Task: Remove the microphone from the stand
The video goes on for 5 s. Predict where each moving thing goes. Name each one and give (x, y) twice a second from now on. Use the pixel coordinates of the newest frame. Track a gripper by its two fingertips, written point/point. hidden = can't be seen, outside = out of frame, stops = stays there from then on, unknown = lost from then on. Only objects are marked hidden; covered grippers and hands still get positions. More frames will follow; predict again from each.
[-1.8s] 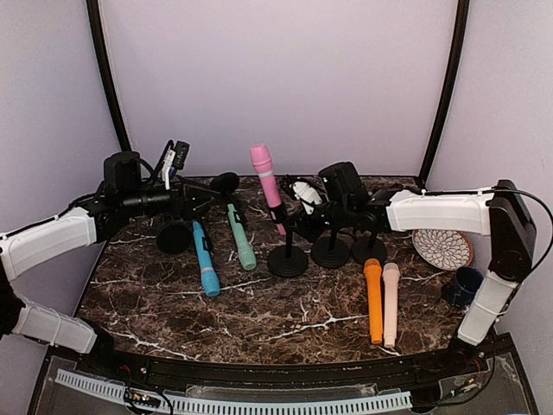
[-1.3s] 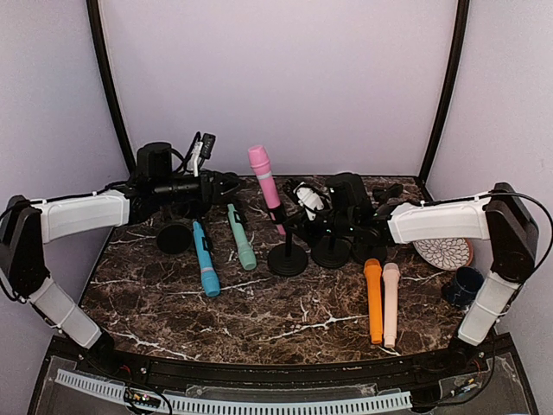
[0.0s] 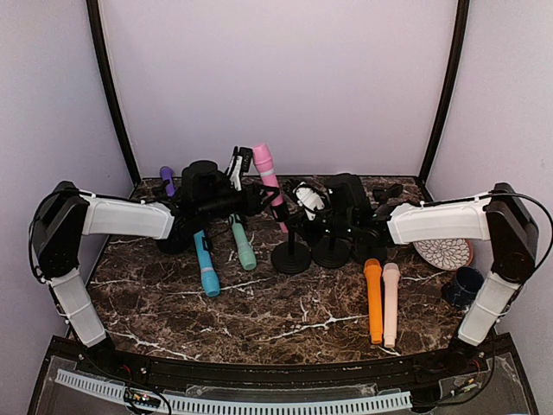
pink microphone: (270, 186) (268, 187) (270, 186) (264, 187) (259, 188) (258, 186) (256, 185) (261, 178) (265, 176) (263, 182) (263, 181)
robot's left gripper: (269, 189)/(276, 190) (268, 190)/(275, 193) (268, 188)/(275, 189) (264, 191)/(270, 193) (261, 189)/(267, 192) (261, 183)/(267, 184) (257, 188)/(262, 191) (258, 187)/(264, 189) (265, 177)/(270, 179) (263, 185)/(267, 188) (262, 183)/(267, 185)

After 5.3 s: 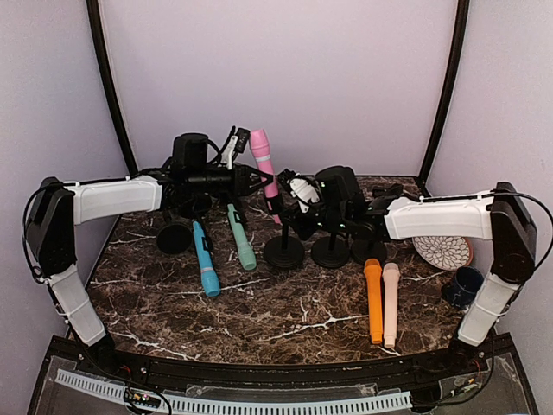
pink microphone: (266, 175) (261, 178) (258, 177) (261, 165) (249, 160) (237, 156) (243, 176) (267, 235) (304, 282) (331, 292) (345, 298)
black microphone stand: (283, 236) (283, 240) (281, 241) (287, 237) (293, 236) (299, 234) stops
black microphone stand: (332, 237) (332, 237) (332, 237) (333, 237) (338, 236) (344, 235) stops
robot's left gripper: (263, 176)/(269, 177) (261, 181)/(266, 183) (258, 180)/(263, 184) (258, 166)/(264, 166) (243, 158)/(249, 159) (239, 159)/(244, 162) (241, 176)/(246, 179) (255, 253)/(262, 252) (311, 290)/(320, 289) (326, 295)/(334, 293) (329, 299)/(339, 296)
robot's right gripper: (284, 217)/(289, 213) (283, 219)/(288, 215) (282, 220)/(287, 215) (290, 220)/(295, 216) (299, 214)/(304, 210) (298, 211)/(303, 208) (298, 209)/(304, 207) (298, 213)/(318, 204) (312, 192)/(336, 183) (320, 195)/(345, 186) (319, 195)/(345, 186)

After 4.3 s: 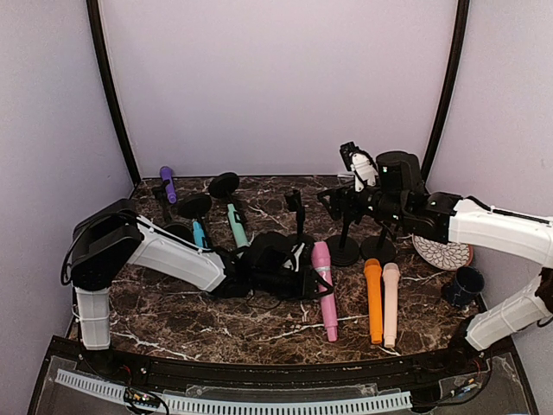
pink microphone: (326, 290) (341, 296) (355, 303) stops
mint green microphone: (242, 238) (242, 238) (242, 238) (242, 238) (242, 238) (242, 238) (242, 238) (243, 236) (250, 228) (256, 220) (260, 208)
robot's left gripper: (323, 293)/(331, 292) (329, 297)/(338, 295) (327, 301)/(340, 298) (325, 287)/(339, 285) (232, 193)/(251, 192) (195, 188)/(213, 188) (208, 171)/(224, 177) (214, 184)/(226, 188) (219, 187)/(224, 189) (215, 187)/(219, 189) (195, 174)/(199, 176)
robot's right gripper: (319, 195)/(344, 186) (319, 195)/(344, 186) (320, 195)/(345, 186) (320, 194)/(346, 186) (314, 193)/(341, 183) (304, 203)/(331, 192) (304, 205)/(329, 195) (307, 208)/(327, 199) (311, 212)/(330, 203) (318, 211)/(338, 203) (325, 205)/(348, 197)

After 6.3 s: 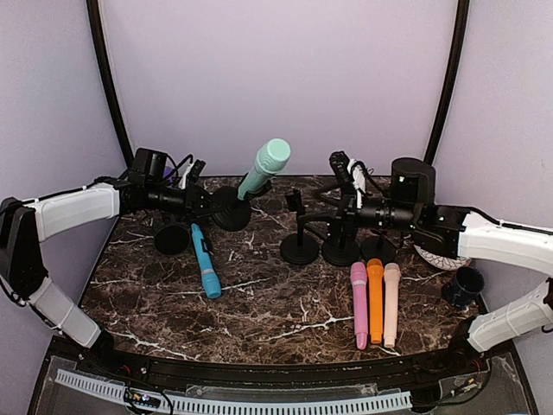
mint green microphone: (264, 167) (261, 184) (261, 184) (257, 173) (250, 178) (241, 180) stops
black microphone stand: (238, 203) (256, 232) (258, 236) (264, 238) (278, 248) (268, 246) (258, 243) (257, 240) stops
robot's left gripper: (221, 211)/(224, 208) (241, 236)/(243, 233) (246, 241)/(247, 238) (246, 240)/(248, 237) (229, 223)/(239, 218) (175, 180)/(194, 182) (163, 178)/(184, 183) (161, 176)/(182, 181) (161, 176)/(183, 181) (183, 177)/(200, 181) (219, 154)/(233, 154)
robot's right gripper: (298, 221)/(312, 195) (281, 227)/(286, 198) (276, 229)/(277, 215) (276, 217)/(278, 206) (277, 219)/(281, 212) (269, 225)/(274, 220) (250, 214)/(256, 210) (249, 212)/(254, 208) (251, 211)/(257, 207) (254, 212)/(259, 208) (255, 214)/(260, 210)

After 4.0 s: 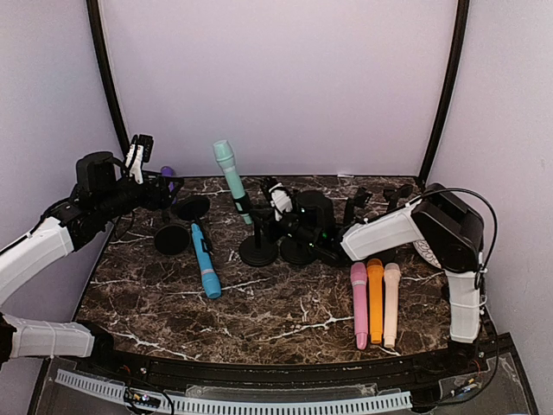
robot's left gripper: (162, 176)/(183, 181) (186, 176)/(203, 180) (221, 153)/(235, 154) (238, 165)/(247, 166) (239, 164)/(248, 167) (237, 164)/(247, 167) (228, 167)/(237, 167) (232, 167)/(240, 172) stops

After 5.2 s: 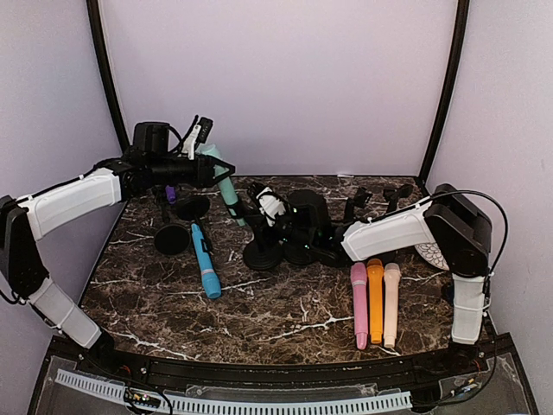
mint green microphone: (223, 182) (221, 183) (224, 182) (218, 181) (217, 181) (221, 180) (218, 178) (216, 177) (213, 173) (211, 168) (195, 160)
robot's left gripper: (222, 166)/(231, 168) (221, 166)/(229, 169) (229, 167)/(237, 176) (216, 164)/(224, 168) (219, 164)/(226, 170) (226, 166)/(234, 175) (217, 161)/(227, 166) (217, 160)/(225, 164) (218, 158)/(225, 165) (214, 153)/(221, 161) (179, 119)/(190, 126)
robot's right gripper: (249, 218)/(254, 213) (248, 218)/(253, 212) (248, 218)/(253, 213) (245, 217)/(250, 212) (245, 218)/(250, 213) (245, 218)/(251, 213) (244, 218)/(250, 213) (244, 218)/(250, 213) (245, 215)/(251, 211) (246, 215)/(251, 210) (259, 204)/(265, 201)

